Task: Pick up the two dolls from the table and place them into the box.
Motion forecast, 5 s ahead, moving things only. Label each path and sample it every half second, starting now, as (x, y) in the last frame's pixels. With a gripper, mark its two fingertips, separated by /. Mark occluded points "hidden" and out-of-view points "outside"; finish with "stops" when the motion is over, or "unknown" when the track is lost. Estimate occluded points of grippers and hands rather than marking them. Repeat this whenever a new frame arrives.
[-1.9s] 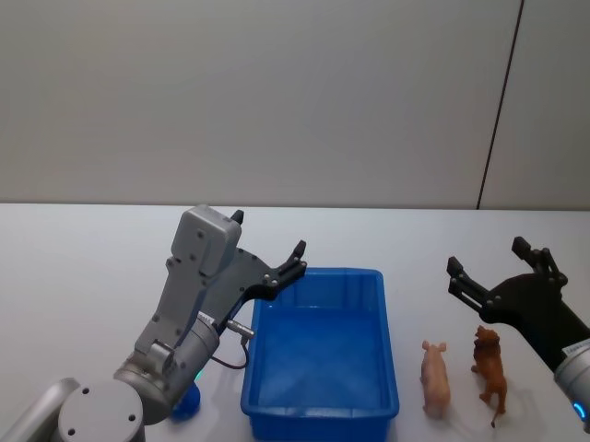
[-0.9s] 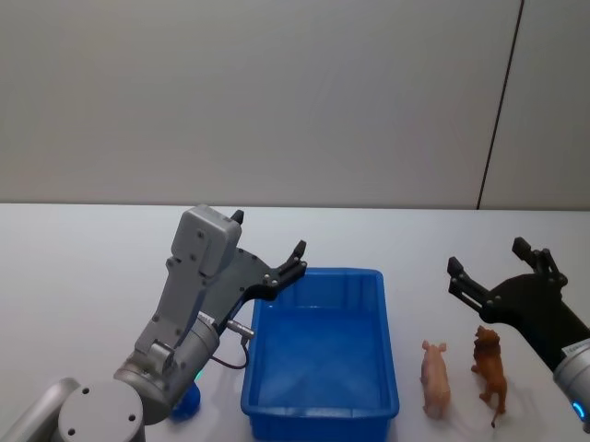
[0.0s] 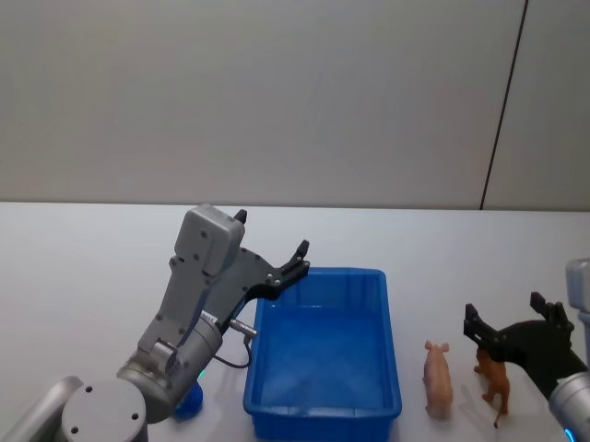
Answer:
brown toy lion: (490, 370) (490, 370) (490, 370) (490, 370) (483, 348) (477, 326) (449, 307) (385, 293) (359, 312) (332, 331) (305, 350)
robot's right gripper: (467, 312)/(528, 299) (471, 340)/(531, 330) (471, 362)/(530, 354) (471, 375)/(515, 370) (482, 378)/(501, 376) (482, 347)/(501, 345) (447, 317)/(465, 314) (378, 309)/(395, 303) (322, 318)/(348, 306) (312, 315)/(362, 294) (349, 308)/(405, 290)

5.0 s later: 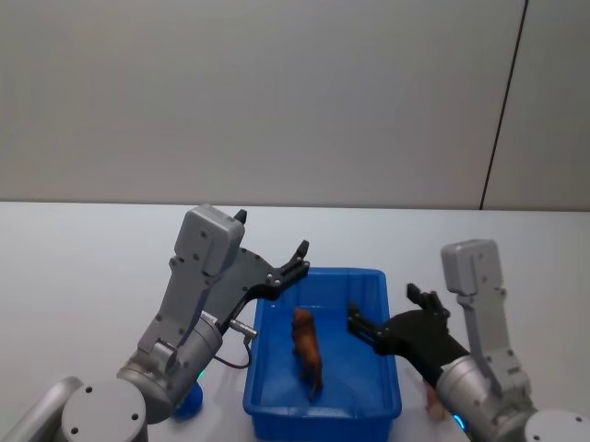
pink toy pig: (435, 379) (435, 379) (435, 379) (435, 379) (435, 379) (437, 376) (443, 357) (429, 328) (392, 328) (343, 378) (323, 398)
robot's right gripper: (349, 308)/(405, 290) (396, 323)/(455, 310) (416, 349)/(476, 336) (413, 370)/(471, 357) (409, 382)/(463, 370) (420, 386)/(450, 380) (429, 375)/(451, 371) (423, 336)/(445, 332) (373, 317)/(395, 311) (336, 321)/(377, 308) (358, 304)/(415, 290)

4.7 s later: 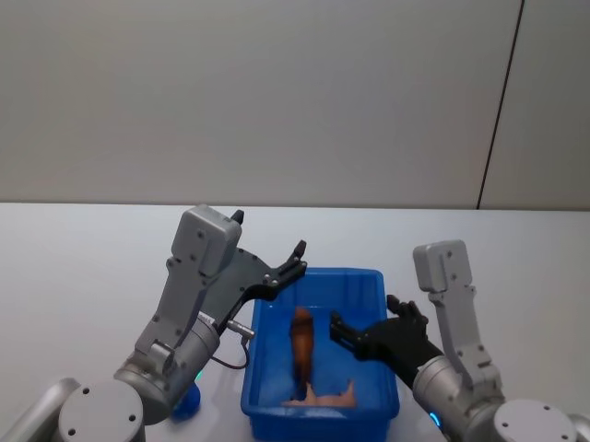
robot's left gripper: (245, 230)/(301, 260) (245, 230)/(301, 260) (245, 230)/(301, 260) (244, 232)/(300, 261) (220, 255)/(277, 281) (183, 297)/(240, 317) (156, 344)/(212, 361) (146, 378)/(202, 395) (150, 394)/(203, 410) (168, 392)/(198, 402) (176, 396)/(189, 401)
robot's right gripper: (335, 318)/(386, 302) (385, 299)/(444, 287) (445, 299)/(507, 294) (470, 301)/(535, 298) (477, 301)/(542, 299) stops

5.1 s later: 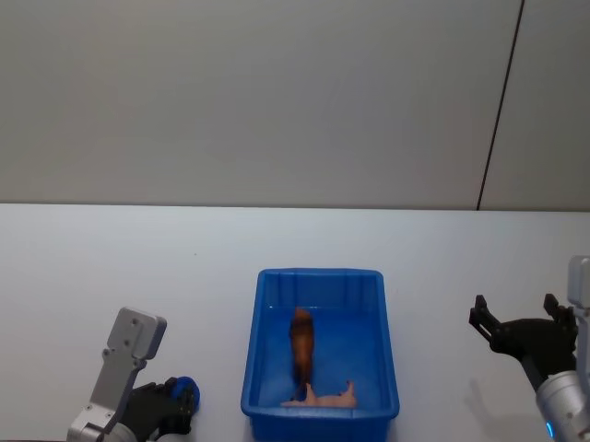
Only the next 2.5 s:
round blue toy: (182, 397) (191, 357) (225, 313) (262, 299) (279, 390) (279, 394)
robot's left gripper: (177, 396)/(189, 400) (187, 362)/(195, 365) (218, 306)/(223, 309) (261, 276)/(270, 283) (301, 259)/(330, 287) (314, 249)/(355, 295)

